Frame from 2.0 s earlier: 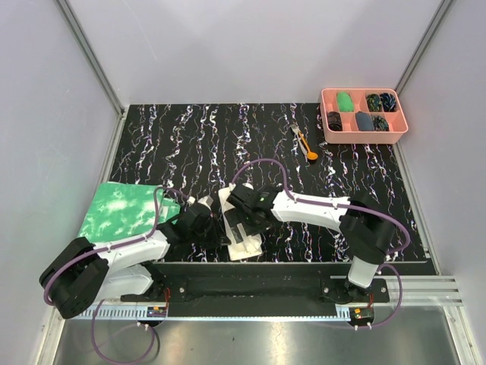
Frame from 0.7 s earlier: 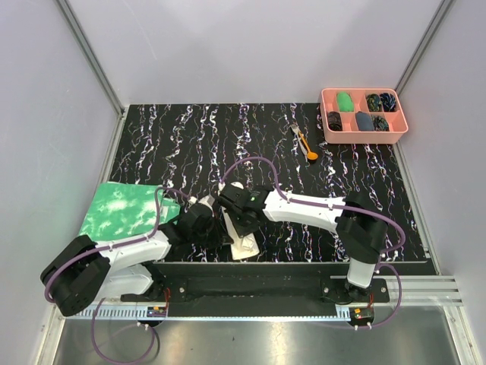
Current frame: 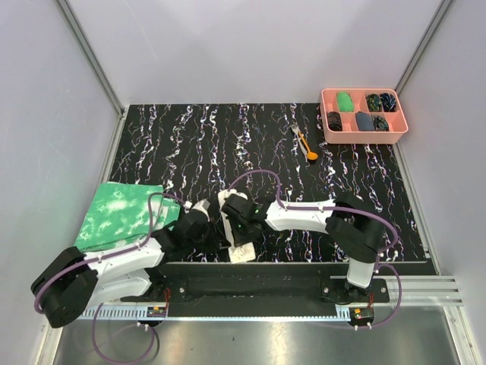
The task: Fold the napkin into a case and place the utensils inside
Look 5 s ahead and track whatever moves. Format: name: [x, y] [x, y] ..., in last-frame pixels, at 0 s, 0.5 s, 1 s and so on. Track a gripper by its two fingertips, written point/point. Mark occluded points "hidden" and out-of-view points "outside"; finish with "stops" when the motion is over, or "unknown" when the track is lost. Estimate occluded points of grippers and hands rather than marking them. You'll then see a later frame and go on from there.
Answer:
white napkin: [236, 226] [235, 226] [234, 226] [234, 226] [234, 226] [235, 225] [236, 225] [236, 225] [240, 225] [223, 220] [211, 215]
robot's left gripper: [228, 245]/[230, 244] [223, 222]/[225, 221] [228, 219]/[229, 219] [226, 223]/[226, 223] [226, 223]/[226, 223] [226, 223]/[226, 223] [230, 223]/[230, 223] [230, 224]/[230, 224] [219, 223]/[224, 218] [198, 213]/[206, 210] [194, 222]/[199, 220]
robot's right gripper: [236, 245]/[236, 245] [232, 244]/[232, 244] [231, 244]/[233, 244] [224, 242]/[235, 239] [223, 243]/[236, 238] [224, 241]/[239, 235] [219, 252]/[235, 244] [227, 248]/[235, 245] [235, 244]/[235, 244] [230, 229]/[230, 229] [215, 221]/[215, 221]

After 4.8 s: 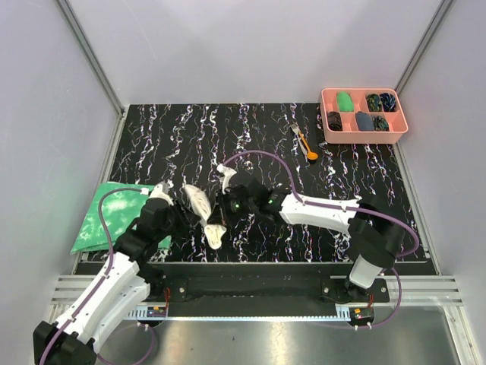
white napkin: [205, 215] [219, 215] [227, 216] [235, 216] [240, 215] [241, 216] [241, 216] [240, 208] [248, 198] [254, 192] [250, 193]
robot's left gripper: [193, 221]/[199, 218] [196, 222]/[201, 220] [206, 215]/[210, 213] [221, 204]/[224, 202] [235, 196]/[238, 195] [239, 186]/[241, 185] [248, 184]/[250, 184] [237, 180]/[240, 179] [230, 160]/[235, 158] [230, 182]/[234, 181] [228, 194]/[232, 193]
robot's right gripper: [209, 221]/[209, 221] [229, 226]/[229, 226] [239, 226]/[239, 226] [246, 229]/[247, 231] [253, 218]/[268, 219] [239, 231]/[246, 231] [247, 243]/[251, 243] [254, 228]/[260, 229] [274, 185]/[287, 186] [274, 195]/[285, 200] [269, 198]/[280, 204]

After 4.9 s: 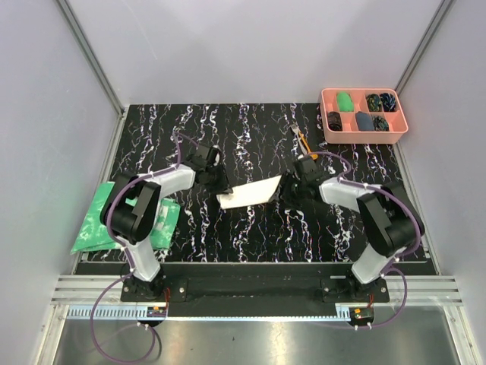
orange spoon: [308, 148] [308, 148] [308, 148] [308, 148] [308, 147] [304, 143] [287, 149] [276, 165] [268, 171] [255, 185] [252, 196]
robot's left gripper: [228, 193]/[232, 192] [231, 216]/[235, 215] [233, 208]/[239, 206] [244, 207]/[250, 207] [246, 204]/[252, 204] [246, 197]/[254, 197] [256, 182]/[269, 183] [262, 185]/[273, 186] [258, 182]/[258, 182] [227, 196]/[227, 196] [227, 200]/[227, 200]
robot's right gripper: [270, 200]/[280, 206] [260, 183]/[270, 187] [280, 158]/[300, 161] [301, 135]/[317, 135] [303, 143]/[311, 143] [308, 134]/[308, 134] [278, 145]/[278, 145] [281, 164]/[281, 164] [271, 168]/[283, 176] [263, 177]/[273, 167] [247, 199]/[250, 195]

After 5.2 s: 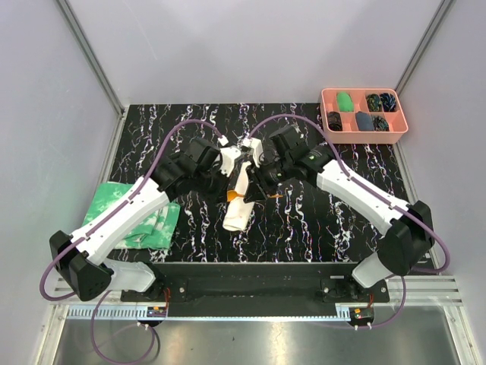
orange spoon: [252, 196] [249, 194] [249, 197] [251, 206] [250, 212] [251, 207] [247, 183] [243, 175] [239, 171] [237, 170] [239, 176]
robot's left gripper: [226, 200]/[226, 200] [225, 197]/[225, 197] [225, 199]/[225, 199] [226, 208]/[226, 208] [225, 212]/[225, 212] [227, 206]/[227, 206] [203, 190]/[216, 192] [229, 188]/[240, 192] [241, 187]/[249, 193] [246, 192]/[246, 192] [242, 205]/[242, 205]
robot's right gripper: [244, 200]/[246, 197] [239, 202]/[243, 197] [244, 202]/[251, 195] [245, 197]/[251, 190] [241, 208]/[244, 203] [241, 212]/[241, 212] [237, 184]/[237, 185] [225, 161]/[226, 161] [221, 164]/[222, 165] [224, 163]/[230, 166] [250, 161]/[263, 152]

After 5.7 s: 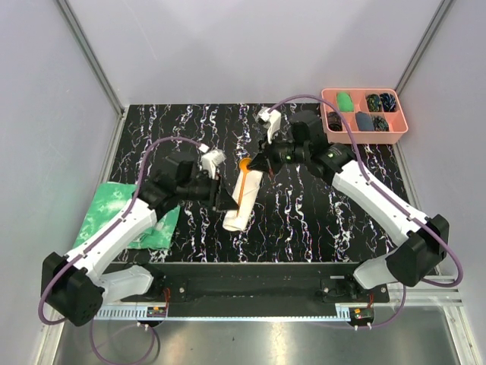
orange spoon: [242, 185] [261, 159] [259, 162] [258, 165] [257, 166] [256, 166] [253, 180] [245, 195] [245, 198] stops
robot's left gripper: [234, 203]/[239, 206] [231, 201]/[231, 201] [239, 214]/[239, 214] [238, 221]/[238, 221] [238, 223]/[238, 223] [237, 224]/[237, 224] [237, 224]/[237, 224] [238, 225]/[238, 225] [238, 224]/[238, 224] [233, 211]/[237, 211] [234, 212]/[237, 212]
robot's right gripper: [249, 164]/[249, 164] [272, 142]/[272, 142] [267, 148]/[267, 148] [266, 152]/[266, 152] [265, 153]/[265, 153] [264, 151]/[264, 151] [260, 168]/[260, 168] [251, 181]/[251, 181] [251, 184]/[256, 184] [282, 135]/[301, 137] [293, 134]/[305, 134]

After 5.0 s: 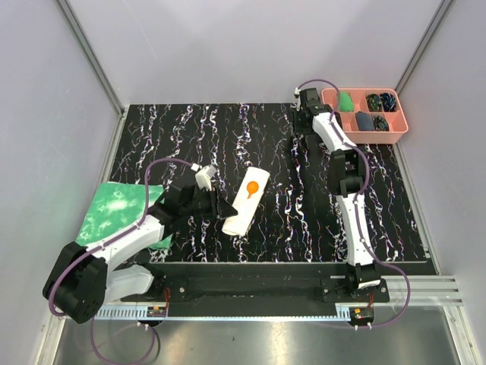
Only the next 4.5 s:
silver fork: [299, 140] [298, 140] [287, 135] [270, 151] [258, 160] [256, 160] [253, 173] [249, 184] [252, 174] [251, 174]
robot's left gripper: [234, 212]/[237, 212] [235, 213]/[238, 213] [232, 208]/[243, 207] [253, 192]/[257, 190] [270, 190]/[269, 186] [268, 193]/[269, 193] [251, 210]/[252, 210] [250, 213]/[251, 214] [236, 206]/[243, 207] [237, 214]/[237, 214]
robot's right gripper: [293, 133]/[304, 133] [294, 133]/[300, 133] [287, 128]/[287, 128] [272, 124]/[272, 124] [257, 158]/[257, 158] [257, 163]/[259, 165] [261, 161]/[268, 158] [250, 170]/[253, 169] [258, 155]/[258, 155] [259, 153]/[259, 153]

